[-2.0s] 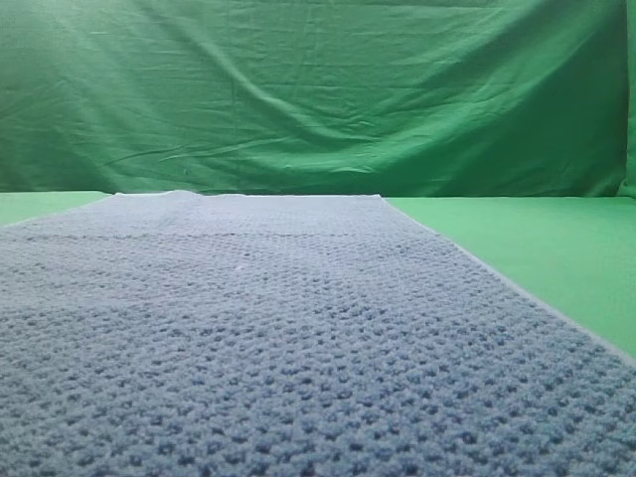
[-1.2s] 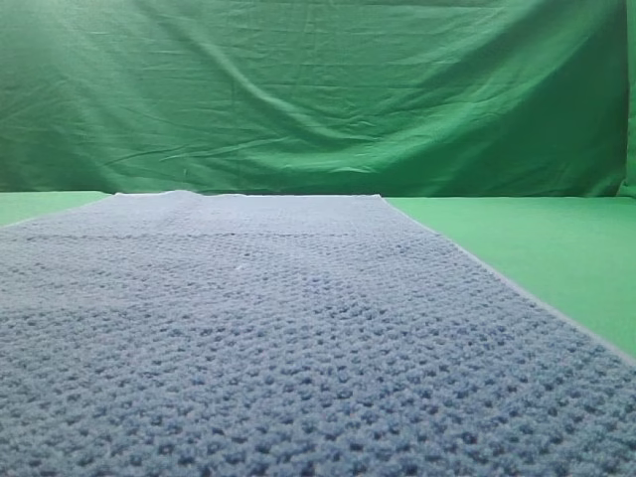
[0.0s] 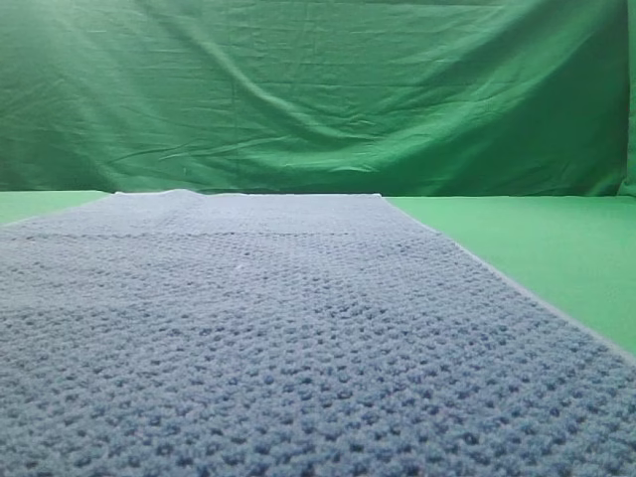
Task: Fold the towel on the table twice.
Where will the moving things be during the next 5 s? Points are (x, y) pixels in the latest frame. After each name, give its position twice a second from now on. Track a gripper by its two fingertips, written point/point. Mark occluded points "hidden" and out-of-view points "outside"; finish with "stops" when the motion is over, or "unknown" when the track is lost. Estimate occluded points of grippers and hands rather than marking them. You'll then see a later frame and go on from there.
blue knitted towel: (282, 336) (282, 336) (282, 336) (282, 336) (282, 336) (282, 336) (282, 336) (282, 336) (282, 336) (282, 336) (274, 251)
left gripper: outside outside outside outside outside outside outside (13, 213)/(0, 213) (14, 234)/(0, 234) (6, 236)/(0, 236) outside
right gripper: outside outside outside outside outside (437, 148)/(464, 151) (411, 192)/(466, 195) (385, 235)/(467, 236) (382, 237)/(452, 236) (400, 235)/(431, 234) outside

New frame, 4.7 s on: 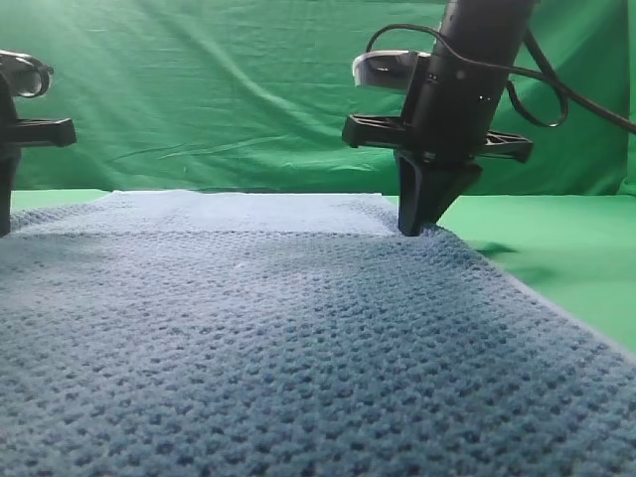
blue knitted towel: (282, 336) (269, 203) (260, 102) (266, 105) (270, 107) (277, 109) (305, 123) (311, 155) (318, 187) (314, 202) (310, 229)
left gripper: (2, 235)/(0, 235) outside outside outside outside outside outside outside outside (79, 150)/(66, 156) (117, 180)/(104, 186)
right gripper: (408, 235)/(422, 234) outside outside outside outside outside outside outside (553, 69)/(566, 73) (502, 114)/(516, 116) (487, 175)/(501, 177)

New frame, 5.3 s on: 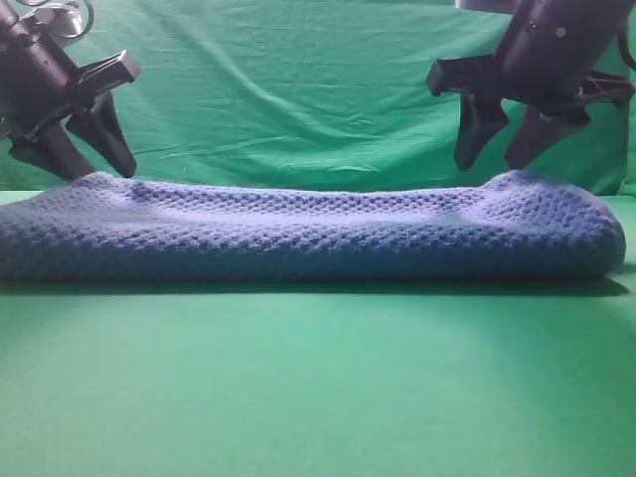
left gripper: (129, 174)/(89, 185) (138, 54)/(103, 73) outside outside outside outside outside outside outside outside outside
right gripper: (462, 168)/(514, 167) (489, 11)/(558, 16) outside outside outside outside outside outside outside outside outside

